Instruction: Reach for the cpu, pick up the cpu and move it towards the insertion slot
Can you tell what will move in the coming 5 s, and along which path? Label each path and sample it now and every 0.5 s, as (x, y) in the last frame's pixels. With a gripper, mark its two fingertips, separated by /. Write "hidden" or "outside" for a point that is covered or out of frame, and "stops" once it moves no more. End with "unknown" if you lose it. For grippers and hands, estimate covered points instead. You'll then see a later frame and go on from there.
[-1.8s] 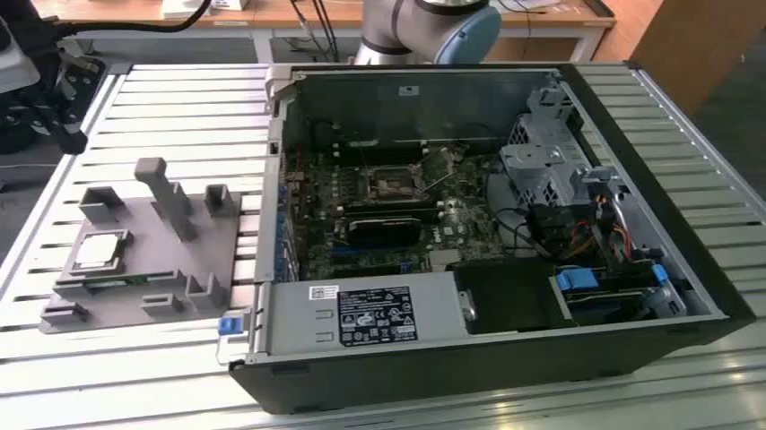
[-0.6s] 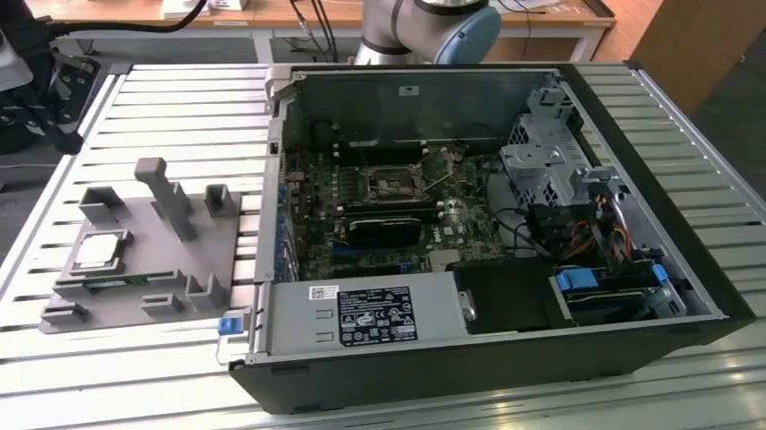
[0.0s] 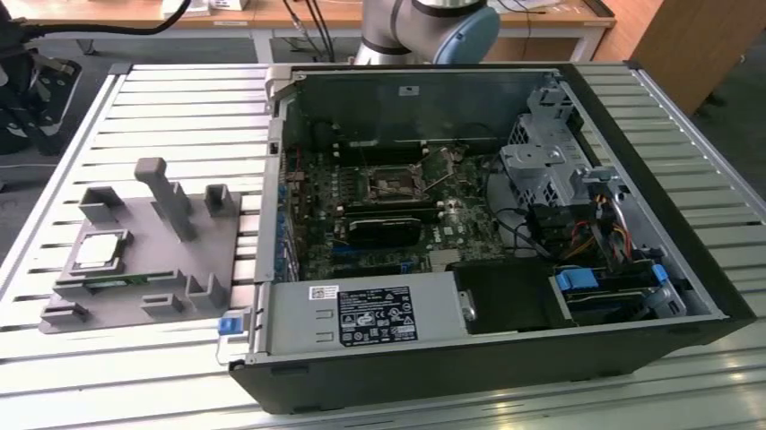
gripper: (61, 145)/(60, 145) (53, 149)/(52, 149) (53, 154)/(52, 154) (64, 160)/(43, 161) (75, 165)/(33, 167) (81, 169)/(24, 172) (79, 175)/(23, 178) (83, 180)/(21, 183) (86, 185)/(25, 189) (90, 191)/(30, 194) (93, 196)/(34, 199)

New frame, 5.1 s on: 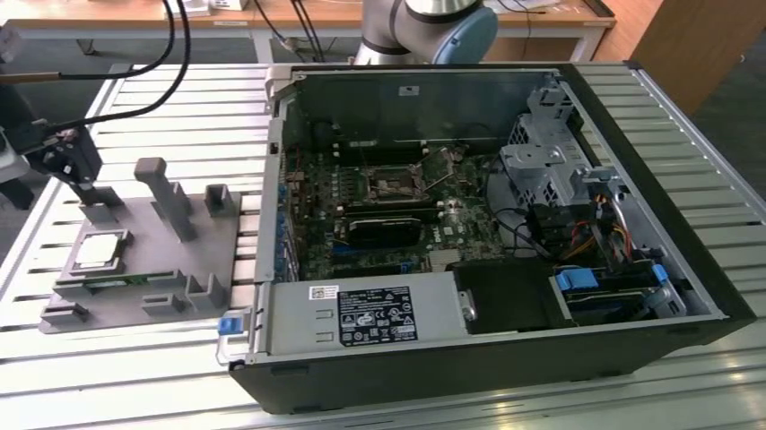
gripper: (94, 197)/(35, 200) (98, 202)/(39, 205) (102, 207)/(41, 211) (106, 212)/(44, 216) (110, 218)/(48, 222) (113, 223)/(52, 227) (116, 228)/(56, 232) (119, 231)/(59, 235) (121, 234)/(62, 238) (124, 238)/(66, 242) (126, 239)/(69, 243)

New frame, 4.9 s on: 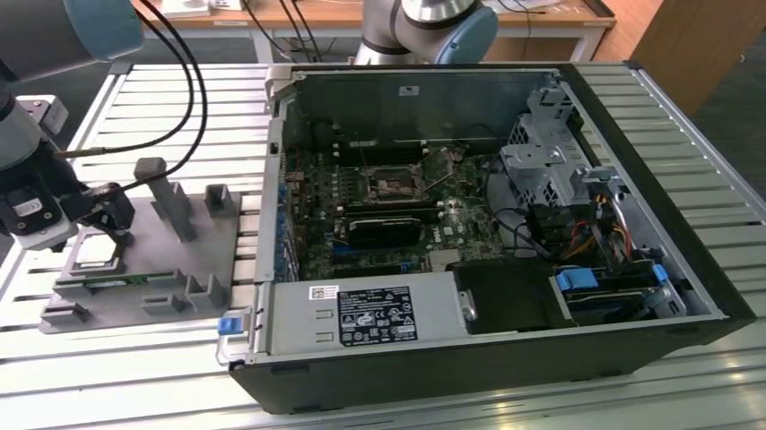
gripper: (126, 239)/(68, 243) (127, 241)/(71, 245) (129, 243)/(72, 247) (128, 245)/(73, 249) (126, 246)/(76, 250) (126, 246)/(77, 249) (125, 246)/(77, 250) (123, 247)/(81, 250) (120, 247)/(84, 250) (117, 244)/(80, 247) (114, 241)/(77, 243)

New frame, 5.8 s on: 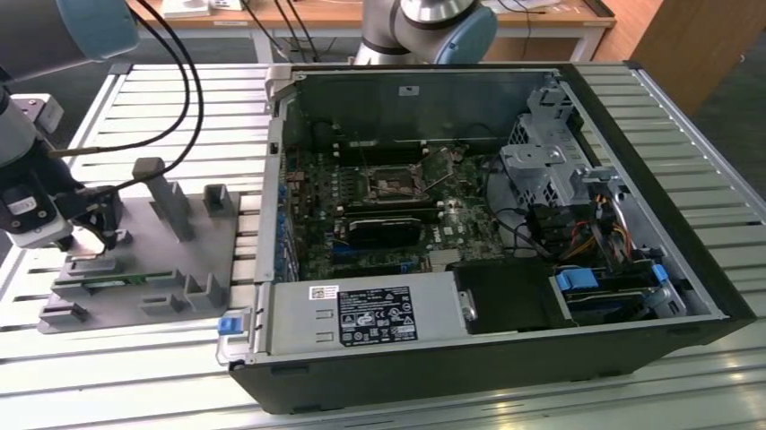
square silver cpu: (89, 241) (87, 239) (85, 237) (83, 236) (81, 234) (79, 232) (76, 230) (73, 228) (70, 225) (67, 223) (65, 220)
gripper: (114, 240)/(76, 243) (112, 238)/(74, 241) (111, 236)/(73, 239) (109, 234)/(70, 237) (107, 232)/(69, 235) (106, 230)/(67, 233) (104, 229)/(65, 231) (102, 227)/(63, 229) (101, 224)/(61, 227) (98, 222)/(58, 224) (96, 219)/(55, 221)

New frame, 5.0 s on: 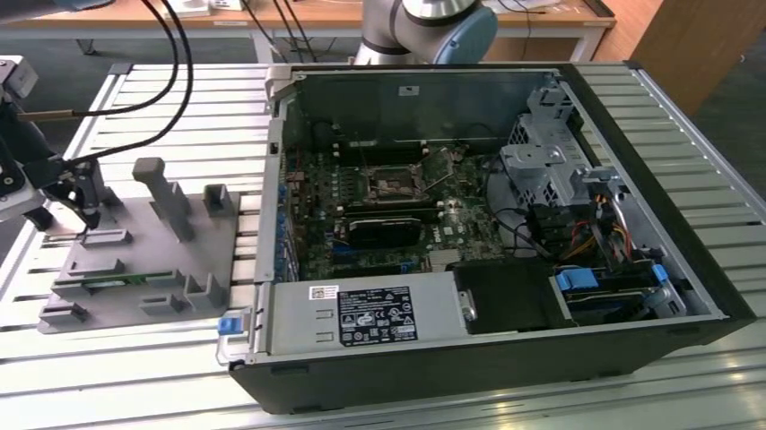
square silver cpu: (65, 220) (62, 216) (59, 213) (55, 209) (52, 206) (48, 203) (44, 199) (40, 195) (36, 191) (32, 186) (28, 182)
gripper: (96, 219)/(55, 221) (93, 215)/(51, 218) (89, 211)/(48, 214) (86, 207)/(44, 210) (83, 204)/(41, 206) (80, 200)/(37, 202) (77, 196)/(33, 199) (74, 193)/(30, 196) (72, 190)/(27, 192) (69, 186)/(23, 188) (64, 181)/(18, 183)

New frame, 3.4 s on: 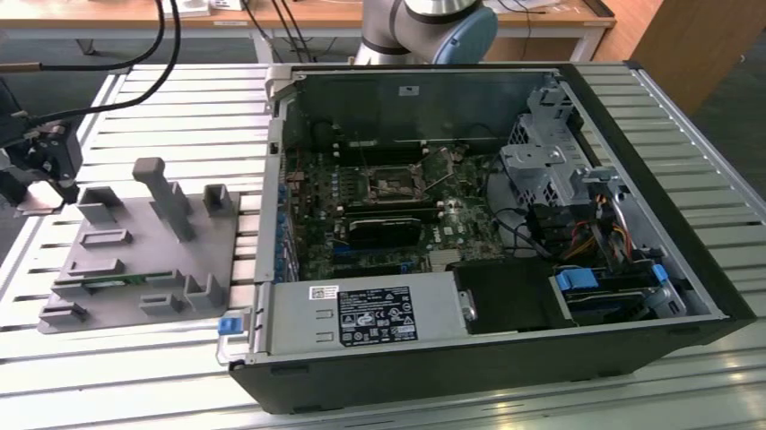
square silver cpu: (41, 196) (37, 192) (33, 187) (28, 183) (24, 179) (19, 172) (13, 164) (6, 155) (2, 150) hidden hidden
gripper: (75, 194)/(31, 196) (72, 191)/(28, 193) (69, 187)/(24, 189) (65, 182)/(20, 184) (61, 176)/(14, 178) (56, 168)/(8, 170) (50, 161)/(1, 163) (43, 153)/outside (37, 145)/outside (31, 138)/outside (25, 130)/outside

